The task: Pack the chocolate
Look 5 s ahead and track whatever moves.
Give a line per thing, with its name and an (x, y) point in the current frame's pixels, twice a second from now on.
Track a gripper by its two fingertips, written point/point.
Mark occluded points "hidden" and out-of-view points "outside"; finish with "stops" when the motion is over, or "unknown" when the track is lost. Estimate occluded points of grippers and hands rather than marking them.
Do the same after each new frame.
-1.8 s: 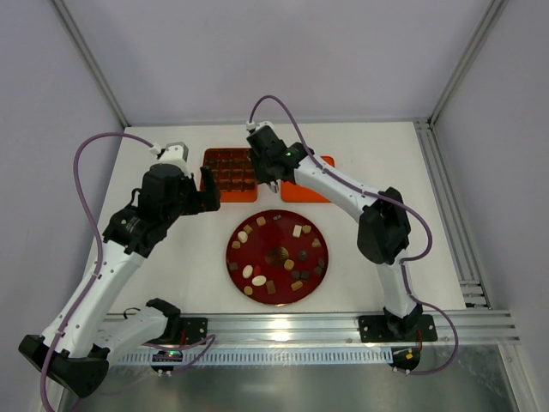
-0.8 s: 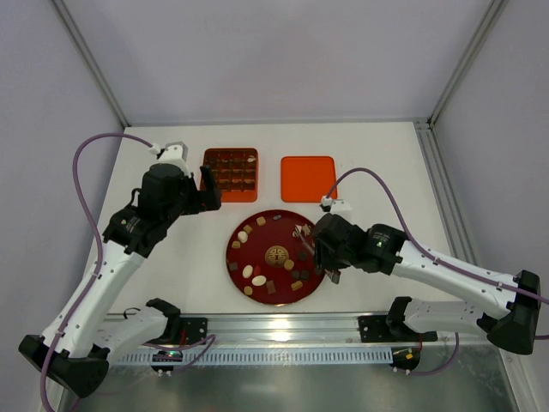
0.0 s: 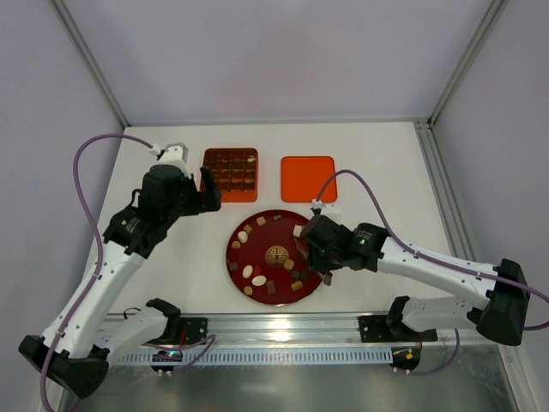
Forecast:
metal tongs: (312, 257) (310, 257) (309, 252) (302, 242) (275, 200) (239, 174) (227, 175) (226, 177) (226, 178) (227, 176) (252, 170)
white square chocolate: (297, 231) (297, 231) (296, 231) (290, 223) (260, 180) (220, 154) (208, 157) (207, 160) (208, 163) (211, 167) (211, 167)
robot's left gripper: (189, 196)/(221, 193) (189, 196)/(220, 193) (189, 197)/(220, 194) (189, 197)/(220, 194) (189, 197)/(220, 194) (183, 192)/(215, 188) (174, 193)/(207, 188) stops
robot's right gripper: (309, 264)/(320, 263) (307, 261)/(318, 260) (306, 258)/(316, 257) (304, 250)/(311, 248) (286, 216)/(293, 214) (239, 178)/(245, 175) (228, 183)/(234, 180) (226, 184)/(232, 181) (226, 184)/(233, 180) (226, 183)/(235, 179) (249, 175)/(258, 171)

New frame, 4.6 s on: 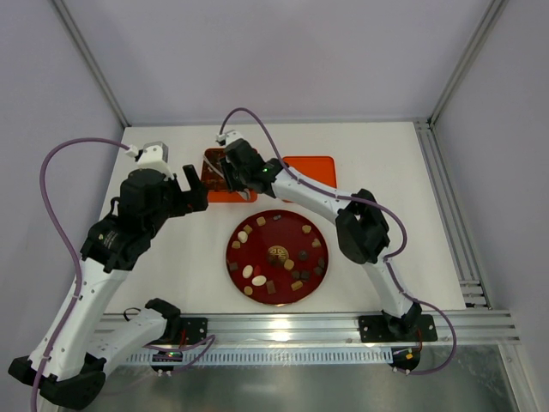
metal tongs: (227, 176) (257, 168) (318, 226) (326, 246) (325, 246) (323, 247) (321, 246) (320, 243) (311, 230) (275, 192) (244, 176)
tan chocolate: (306, 229) (306, 229) (306, 229) (306, 229) (306, 229) (306, 229) (305, 229) (305, 228) (295, 214) (259, 175) (229, 162)
robot's left gripper: (173, 194)/(207, 189) (177, 194)/(210, 189) (185, 193)/(216, 188) (186, 192)/(217, 188) (186, 193)/(218, 189) (186, 193)/(218, 189) (185, 193)/(217, 189) (185, 194)/(217, 190) (185, 194)/(217, 190) (184, 193)/(216, 189) (178, 194)/(211, 190)
robot's right gripper: (227, 182)/(235, 178) (258, 178)/(267, 174) (320, 235)/(330, 233) (323, 253)/(333, 250) (322, 253)/(333, 250) (319, 253)/(331, 251) (318, 252)/(328, 250) (317, 250)/(326, 248) (314, 243)/(322, 241) (278, 201)/(286, 199) (238, 178)/(245, 176)

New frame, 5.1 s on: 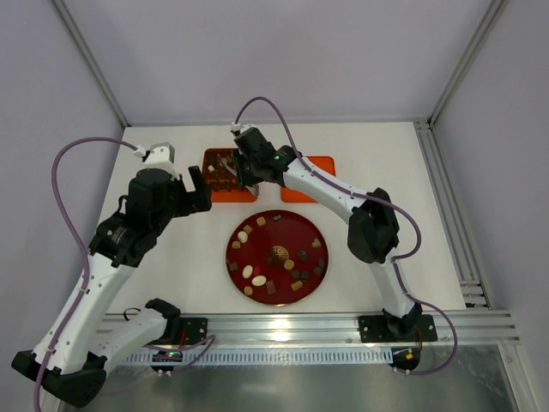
metal tongs: (238, 174) (238, 175) (239, 177) (238, 176) (245, 168) (304, 162) (372, 180) (378, 190) stops
robot's left gripper: (177, 194)/(210, 190) (177, 195)/(210, 191) (177, 195)/(209, 191) (177, 195)/(210, 191) (177, 195)/(210, 191) (180, 195)/(212, 191) (187, 197)/(218, 193) (187, 199)/(218, 196) (186, 200)/(218, 197) (186, 200)/(218, 197) (198, 200)/(228, 197)
robot's right gripper: (238, 179)/(245, 177) (237, 180)/(244, 178) (237, 183)/(245, 181) (236, 181)/(245, 178) (240, 173)/(250, 171) (319, 161)/(329, 162) (369, 184)/(379, 188) (367, 201)/(381, 206) (363, 202)/(384, 210) (367, 193)/(391, 203) (336, 156)/(349, 158)

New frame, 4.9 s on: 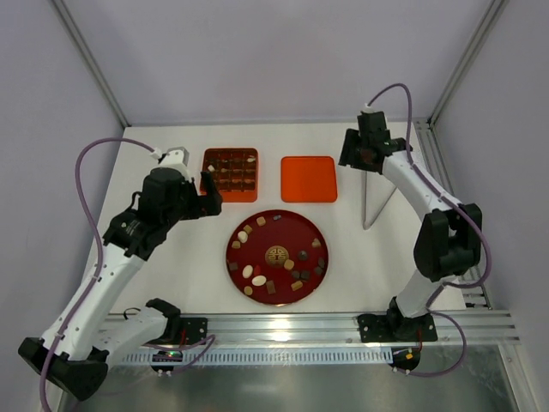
orange lid: (309, 179) (309, 179) (309, 179) (307, 178) (311, 178) (310, 175) (309, 170) (308, 167) (306, 165) (285, 176) (281, 194)
robot's left gripper: (191, 201)/(222, 197) (220, 192)/(248, 189) (254, 171)/(279, 169) (270, 169)/(293, 167) (274, 171)/(296, 168) (279, 171)/(299, 167) (282, 174)/(300, 169) (294, 167)/(300, 164) (295, 161)/(296, 160) (269, 174)/(270, 173) (268, 192)/(269, 191)
robot's right gripper: (344, 162)/(362, 166) (335, 179)/(344, 180) (333, 180)/(340, 181) (335, 179)/(335, 179) (340, 179)/(340, 179) (339, 174)/(339, 174) (340, 170)/(340, 170) (336, 171)/(336, 171) (322, 165)/(337, 169) (289, 196)/(307, 181) (270, 226)/(280, 208)

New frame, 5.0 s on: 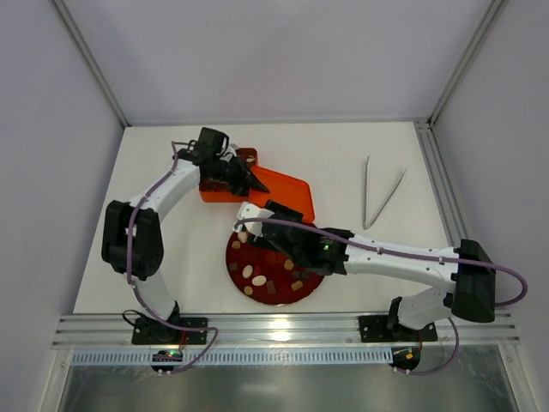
white square chocolate: hidden hidden hidden hidden (210, 167) (210, 167) (216, 168) hidden hidden hidden (232, 167)
orange lid: (281, 194) (280, 195) (281, 193) (296, 180) (283, 152) (254, 148) (251, 150) (253, 152) (255, 158) (258, 164) (260, 166)
orange compartment box: (228, 175) (228, 175) (228, 175) (228, 175) (228, 175) (228, 175) (235, 175) (250, 175) stops
robot's left gripper: (268, 193)/(268, 192) (266, 194)/(267, 193) (258, 197)/(270, 178) (236, 163)/(247, 143) (177, 145)/(180, 142) (189, 174)/(189, 174) (208, 173)/(208, 173) (222, 171)/(222, 171) stops
robot's right gripper: (270, 228)/(280, 208) (274, 211)/(277, 204) (275, 203)/(276, 201) (282, 195)/(283, 193) (282, 140)/(283, 140) (259, 141)/(259, 141) (263, 142)/(263, 143) (265, 145)/(265, 146) (267, 151)/(267, 153) (270, 158)/(270, 160) (274, 160)/(275, 165)

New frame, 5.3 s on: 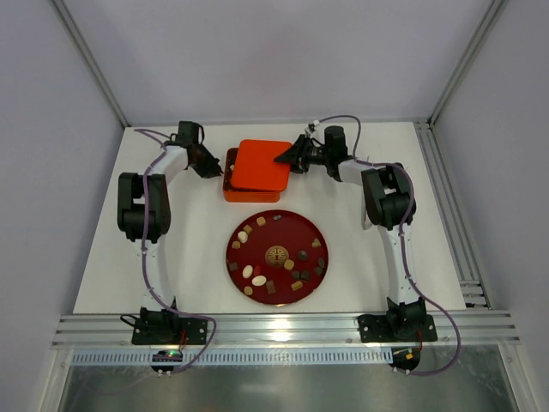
orange lid: (261, 165) (261, 165) (263, 166) (261, 165) (258, 164) (256, 165) (254, 167) (252, 170) stops
robot's right gripper: (274, 161)/(277, 166) (275, 162)/(279, 167) (280, 165)/(285, 171) (281, 162)/(286, 167) (277, 164)/(282, 168) (275, 164)/(281, 167) (274, 166)/(279, 169) (271, 169)/(278, 172) (269, 172)/(277, 175) (267, 176)/(278, 177) (266, 178)/(278, 178)

